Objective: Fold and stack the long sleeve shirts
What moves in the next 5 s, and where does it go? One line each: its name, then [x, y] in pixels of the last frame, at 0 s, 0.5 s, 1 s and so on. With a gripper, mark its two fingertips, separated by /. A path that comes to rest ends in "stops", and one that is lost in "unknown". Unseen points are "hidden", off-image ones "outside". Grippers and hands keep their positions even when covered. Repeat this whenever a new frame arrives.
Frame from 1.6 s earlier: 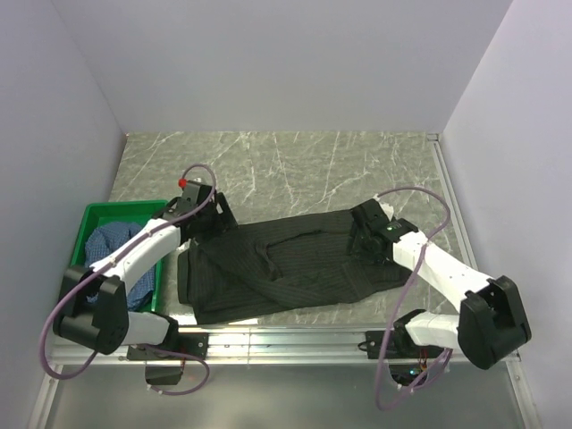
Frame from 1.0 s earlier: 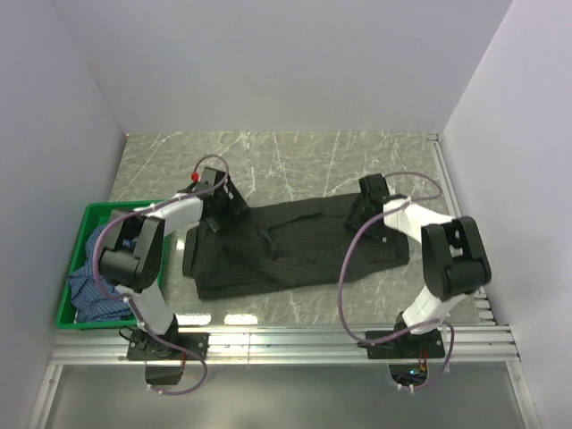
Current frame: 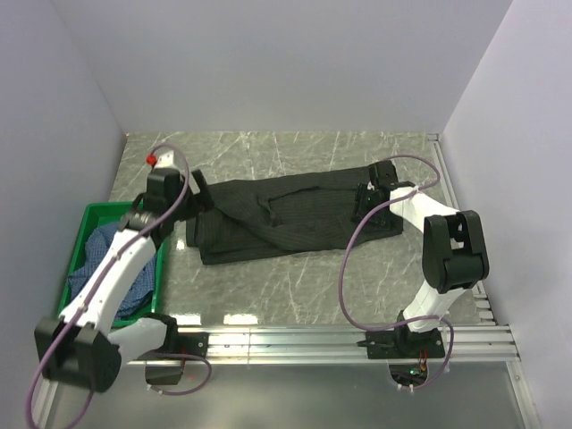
dark pinstriped long sleeve shirt: [293, 215] [293, 215] [293, 215] [293, 217] [293, 223] [293, 226] [294, 231] stops
robot's left gripper: [186, 208]/[214, 198] [179, 215]/[208, 205] [178, 215]/[207, 205] [178, 215]/[207, 205] [176, 215]/[205, 205] [175, 215]/[204, 204] [178, 218]/[207, 207] [207, 215]/[225, 203] [222, 203]/[233, 194] [222, 207]/[231, 199] [212, 209]/[230, 194]
robot's right gripper: [353, 219]/[366, 223] [349, 225]/[363, 227] [350, 226]/[350, 226] [350, 228]/[350, 228] [332, 266]/[332, 266] [326, 302]/[326, 302] [322, 307]/[334, 304] [284, 225]/[295, 223] [274, 219]/[282, 218] [286, 227]/[286, 227] [289, 219]/[300, 217]

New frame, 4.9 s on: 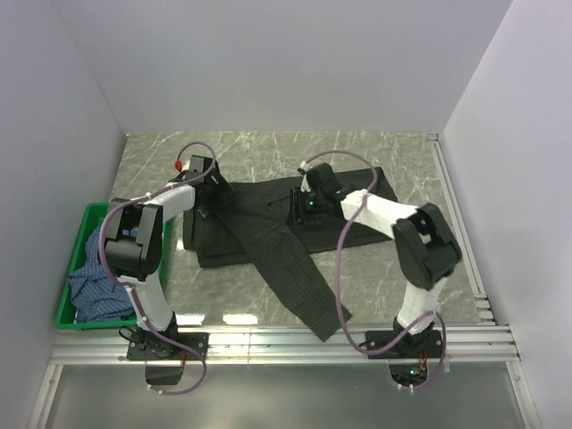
dark pinstriped long sleeve shirt: [292, 233] [292, 230] [291, 228] [291, 227] [291, 227] [291, 227] [291, 222] [291, 217] stops
robot's left gripper: [215, 210]/[232, 195] [198, 194]/[221, 178] [163, 207]/[191, 191] [160, 210]/[188, 195] [159, 211]/[187, 195] [159, 210]/[187, 195] [161, 210]/[189, 195] [164, 210]/[193, 197] [174, 213]/[202, 202] [179, 216]/[207, 206] [184, 220]/[212, 210]
robot's right gripper: [287, 223]/[296, 223] [300, 284]/[311, 278] [280, 285]/[291, 280] [288, 295]/[301, 283] [298, 324]/[310, 309] [300, 320]/[306, 314] [293, 306]/[293, 306] [278, 219]/[278, 219] [310, 178]/[310, 178] [334, 171]/[335, 172] [345, 178]/[356, 184]

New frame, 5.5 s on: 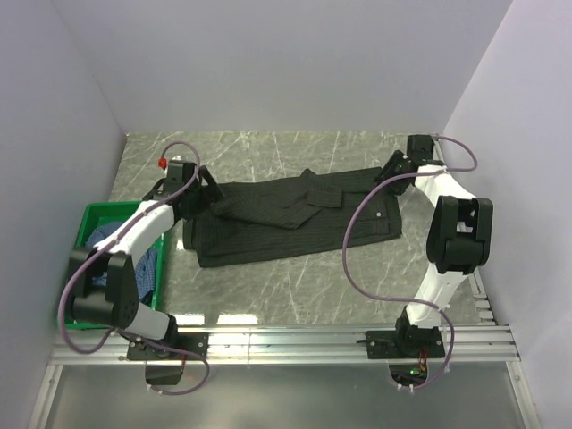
robot's left gripper: [200, 211]/[223, 196] [208, 225]/[227, 208] [209, 224]/[227, 205] [207, 225]/[226, 206] [195, 214]/[218, 197] [189, 229]/[213, 213] [193, 233]/[216, 216] [205, 238]/[229, 222] stops
robot's right gripper: [374, 180]/[383, 188] [368, 185]/[374, 193] [375, 182]/[375, 182] [379, 183]/[385, 189] [325, 181]/[339, 179] [309, 201]/[322, 199] [316, 204]/[323, 204] [325, 197]/[325, 197] [329, 198]/[329, 198] [326, 195]/[337, 195] [334, 193]/[334, 193]

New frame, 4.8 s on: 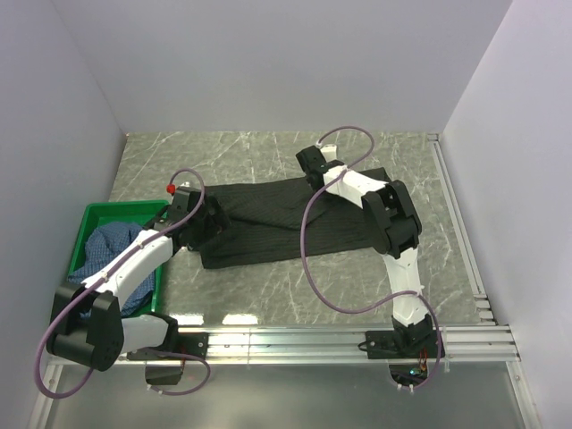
robot's left gripper: [208, 239]/[232, 224] [209, 238]/[233, 223] [201, 232]/[225, 216] [159, 211]/[186, 194] [150, 219]/[178, 201] [152, 218]/[181, 202] [159, 218]/[188, 203] [167, 218]/[195, 205] [176, 221]/[204, 209] [198, 226]/[221, 211] [210, 227]/[230, 210]
robot's right gripper: [330, 193]/[335, 193] [337, 186]/[337, 186] [313, 203]/[313, 203] [267, 278]/[267, 278] [248, 290]/[248, 290] [302, 205]/[302, 205] [339, 192]/[339, 192] [345, 188]/[346, 189] [348, 194]/[359, 199] [354, 189]/[362, 195] [352, 189]/[359, 195]

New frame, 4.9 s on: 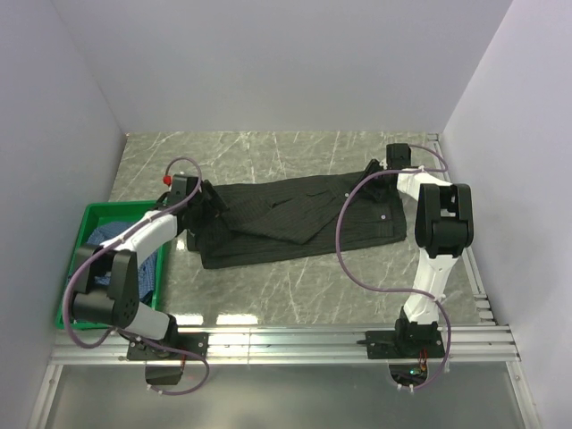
robot's left gripper: [209, 226]/[229, 209] [211, 236]/[231, 218] [212, 235]/[231, 218] [212, 236]/[231, 218] [212, 236]/[231, 218] [212, 236]/[231, 218] [210, 236]/[230, 218] [244, 196]/[263, 183] [258, 208]/[264, 204] [250, 218]/[251, 218] [248, 218]/[249, 217]
robot's right gripper: [352, 189]/[359, 194] [351, 192]/[356, 196] [345, 194]/[351, 198] [348, 198]/[348, 198] [361, 195]/[361, 195] [368, 191]/[368, 191] [367, 189]/[376, 195] [351, 177]/[360, 184] [281, 197]/[287, 201] [264, 221]/[269, 225] [294, 226]/[298, 230]

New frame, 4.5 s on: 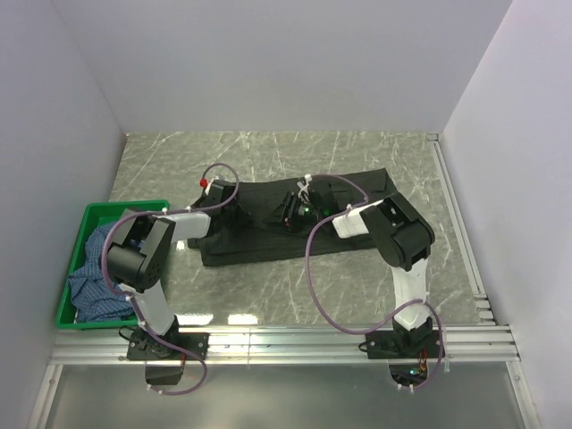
dark pinstriped long sleeve shirt: [294, 219] [293, 219] [292, 218] [292, 217] [291, 217] [281, 237] [278, 231] [278, 231] [276, 224] [274, 221] [272, 221]
robot's left gripper: [250, 218]/[251, 218] [248, 218]/[249, 217] [226, 204]/[245, 190] [223, 238]/[241, 225] [229, 207]/[247, 196] [237, 167]/[257, 159] [225, 152]/[247, 142] [240, 207]/[262, 197] [248, 204]/[269, 197] [243, 190]/[266, 183] [253, 222]/[279, 222]
robot's right gripper: [264, 221]/[269, 225] [294, 226]/[298, 230] [323, 202]/[332, 205] [337, 230]/[347, 231] [320, 256]/[331, 255] [244, 296]/[254, 292] [281, 254]/[293, 251] [306, 261]/[320, 258] [296, 270]/[309, 268] [285, 259]/[299, 258] [323, 244]/[338, 247]

